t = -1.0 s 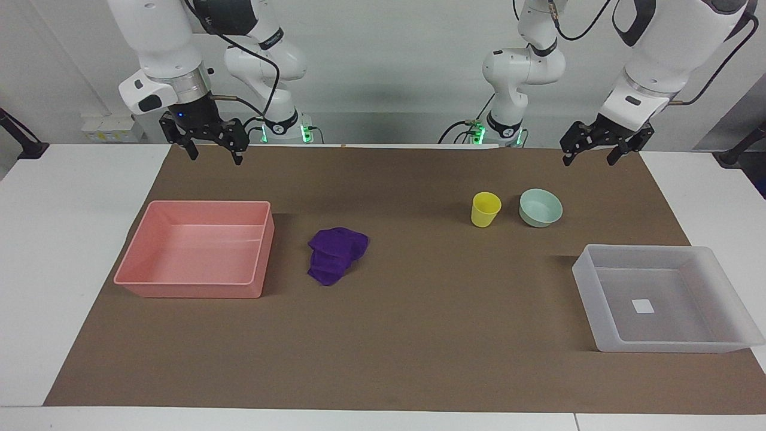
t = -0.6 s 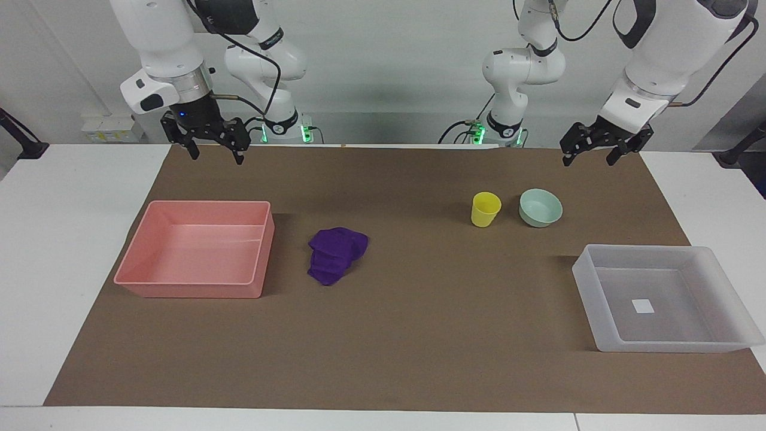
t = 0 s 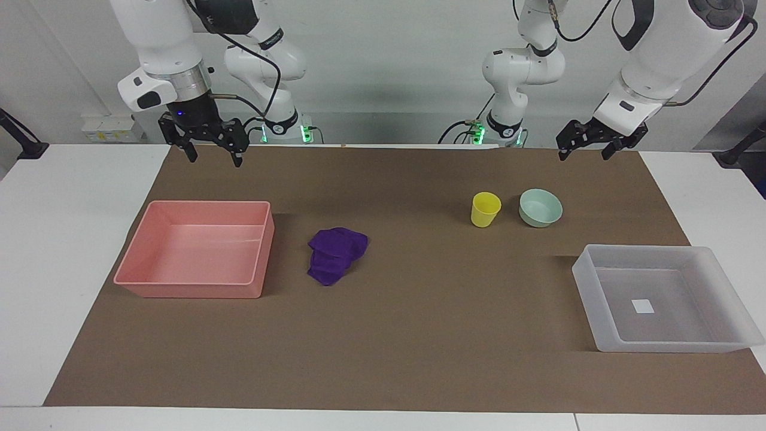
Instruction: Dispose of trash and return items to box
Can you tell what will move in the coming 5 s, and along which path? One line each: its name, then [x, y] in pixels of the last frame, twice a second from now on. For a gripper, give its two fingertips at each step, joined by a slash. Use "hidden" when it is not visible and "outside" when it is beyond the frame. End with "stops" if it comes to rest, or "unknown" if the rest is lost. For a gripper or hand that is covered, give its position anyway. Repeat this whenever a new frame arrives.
purple cloth: [336, 254] [336, 254] [336, 254] [336, 254] [336, 254] [335, 257] [333, 257] [316, 248] [265, 219] [242, 222] [238, 231]
mint green bowl: [541, 207] [541, 207] [541, 207] [541, 207] [543, 205] [554, 194] [598, 200] [646, 269] [631, 291] stops
robot's left gripper: [564, 157]/[604, 156] [578, 160]/[616, 156] [575, 196]/[607, 191] [565, 196]/[593, 194] [552, 202]/[567, 201] [565, 196]/[566, 196] [624, 192]/[625, 192] [665, 265]/[666, 265] [647, 283]/[651, 282] [645, 294]/[676, 290] [625, 254]/[661, 253]
robot's right gripper: [196, 159]/[237, 163] [212, 182]/[253, 185] [265, 220]/[303, 222] [312, 249]/[347, 246] [319, 249]/[351, 244] [325, 252]/[344, 248] [332, 252]/[338, 251] [312, 234]/[318, 234] [262, 206]/[268, 207] [229, 207]/[235, 207] [235, 220]/[240, 220]

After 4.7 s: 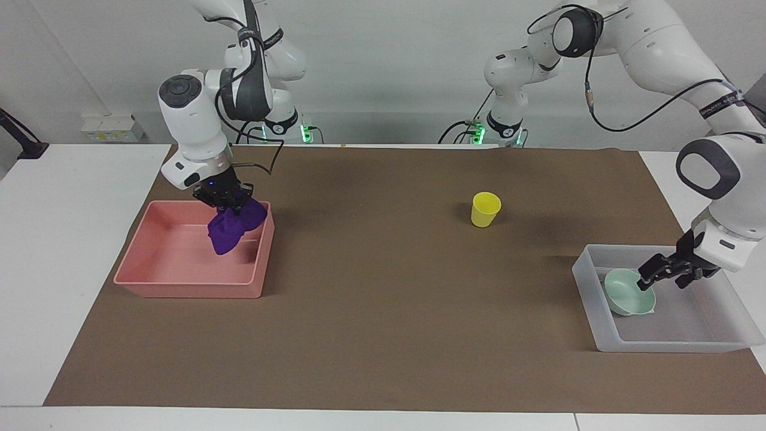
purple cloth: [235, 225] [241, 237] stops
yellow cup: [485, 208] [485, 208] [485, 208] [485, 208] [485, 208] [492, 207] [541, 209] [613, 235] [639, 267] [631, 279] [629, 282]
robot's left gripper: [643, 285]/[679, 283] [593, 231]/[631, 230] [514, 200]/[548, 201] [478, 204]/[508, 205] [483, 205]/[511, 205] [495, 210]/[497, 210] [548, 203]/[549, 203] [635, 230]/[636, 229] [653, 267]/[654, 266] [642, 275]/[644, 274] [642, 278]/[669, 271]
robot's right gripper: [231, 214]/[236, 214] [231, 220]/[244, 220] [212, 216]/[246, 215] [190, 187]/[227, 191] [182, 166]/[221, 171] [177, 158]/[218, 163] stops

